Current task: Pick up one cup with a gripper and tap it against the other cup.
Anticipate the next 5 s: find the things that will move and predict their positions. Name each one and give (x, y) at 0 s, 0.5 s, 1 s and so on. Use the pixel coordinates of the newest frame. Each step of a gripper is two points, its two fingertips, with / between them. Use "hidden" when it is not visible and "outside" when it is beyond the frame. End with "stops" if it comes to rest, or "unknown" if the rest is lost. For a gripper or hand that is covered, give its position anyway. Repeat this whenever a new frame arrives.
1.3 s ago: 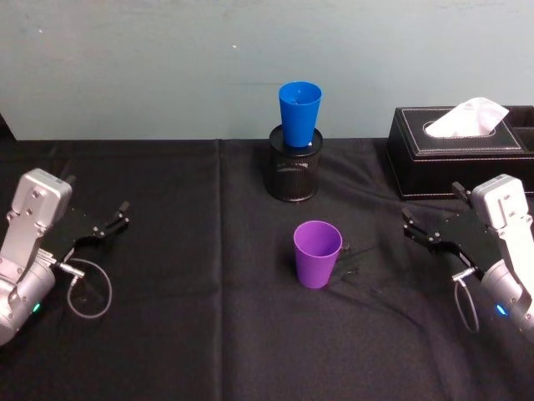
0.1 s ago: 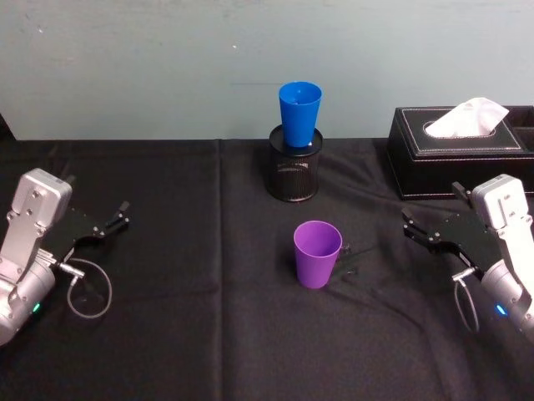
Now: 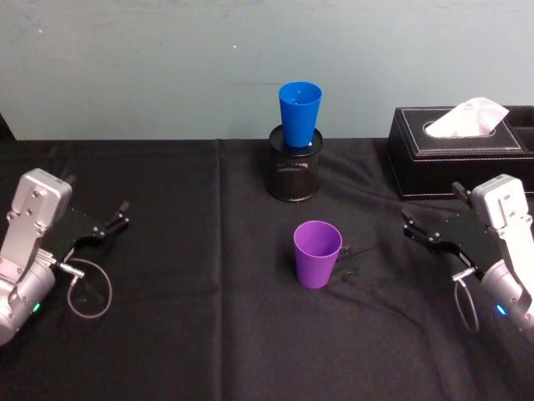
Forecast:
purple plastic cup: (317, 253) (317, 253) (317, 253) (317, 253) (317, 253) (317, 253) (317, 253) (317, 253) (317, 253) (318, 248) (325, 222)
robot's right gripper: (407, 213)/(455, 187) (407, 213)/(455, 187) (407, 213)/(455, 187) (410, 207)/(459, 181) (381, 256)/(422, 227) (331, 293)/(366, 256) (309, 275)/(344, 241) (296, 260)/(330, 228) (297, 258)/(329, 228) (299, 254)/(325, 230) (309, 218)/(336, 193)

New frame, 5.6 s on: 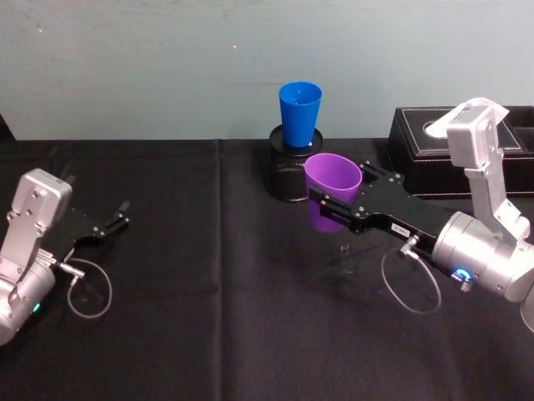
purple plastic cup: (332, 190) (332, 190) (332, 190) (332, 190) (332, 190) (332, 190) (332, 190) (332, 190) (331, 190) (315, 173) (299, 152)
robot's right gripper: (313, 190)/(340, 166) (313, 190)/(340, 166) (313, 191)/(341, 166) (313, 191)/(341, 166) (313, 191)/(340, 166) (313, 191)/(340, 166) (313, 191)/(340, 166) (313, 191)/(340, 166) (313, 191)/(340, 166) (297, 171)/(323, 150) (283, 149)/(309, 130)

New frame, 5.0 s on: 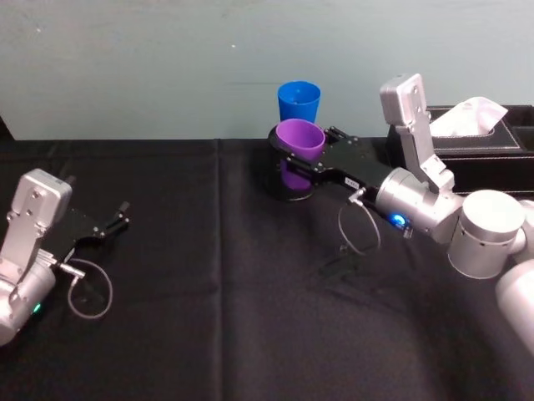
purple plastic cup: (299, 152) (300, 138) (302, 130) stops
blue plastic cup: (300, 112) (299, 109) (298, 101) stops
robot's right gripper: (283, 149)/(309, 130) (284, 133)/(311, 116) (285, 122)/(313, 107) stops

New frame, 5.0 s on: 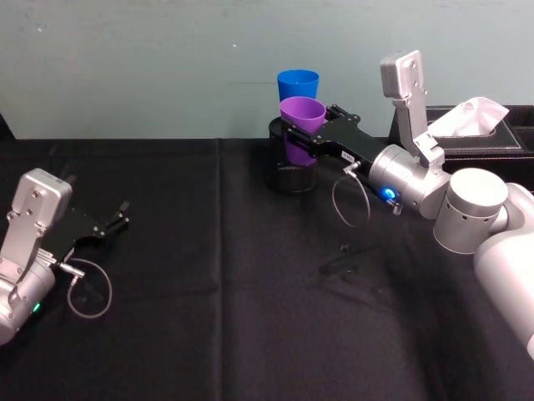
purple plastic cup: (301, 129) (301, 129) (301, 127) (300, 174) (309, 209) (311, 234) (312, 237) (312, 238) (311, 240) stops
robot's right gripper: (285, 122)/(312, 107) (285, 122)/(312, 107) (284, 122)/(311, 106) (283, 171)/(309, 151) (291, 208)/(318, 186) (295, 231)/(321, 211) (295, 234)/(321, 214) (294, 236)/(320, 216) (294, 238)/(320, 218) (290, 243)/(326, 215) (290, 242)/(325, 215)

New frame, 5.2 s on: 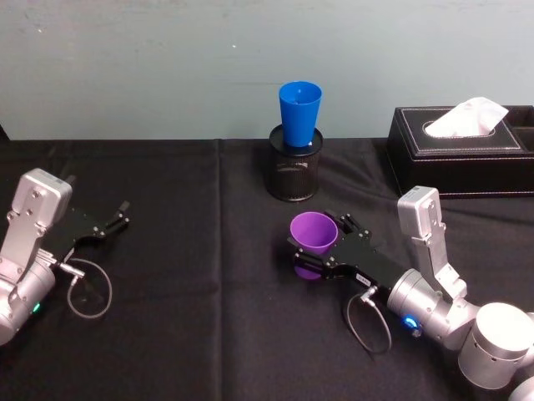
robot's right gripper: (290, 242)/(325, 215) (291, 219)/(329, 190) (341, 174)/(389, 158) (363, 193)/(412, 181) stops

